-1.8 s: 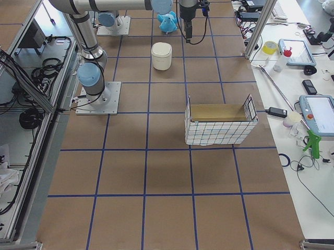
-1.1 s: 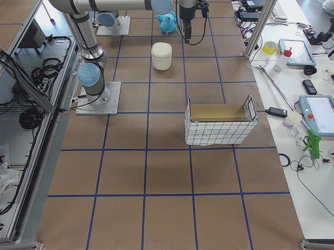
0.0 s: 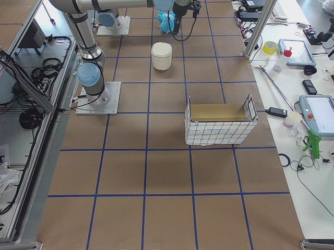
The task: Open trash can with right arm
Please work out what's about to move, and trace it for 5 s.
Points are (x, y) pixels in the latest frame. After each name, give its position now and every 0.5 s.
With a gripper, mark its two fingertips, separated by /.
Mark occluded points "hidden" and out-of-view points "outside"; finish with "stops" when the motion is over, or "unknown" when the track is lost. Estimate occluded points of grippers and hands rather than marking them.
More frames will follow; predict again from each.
robot's right gripper: (177, 22)/(175, 34) (170, 21)/(167, 31) (165, 34)/(164, 37) (162, 42)/(162, 42) (160, 47)/(160, 47) (159, 51)/(159, 51) (158, 53)/(158, 53) (160, 50)/(160, 50) (164, 39)/(164, 39) (175, 34)/(174, 39) (183, 32)/(184, 40)

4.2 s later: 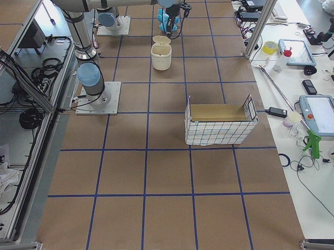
robot's right gripper: (169, 36)/(169, 37) (179, 32)/(179, 40) (186, 33)/(188, 41) (188, 36)/(191, 46) (183, 34)/(185, 43) (184, 34)/(185, 44) (185, 37)/(187, 46) (186, 37)/(187, 47) stops

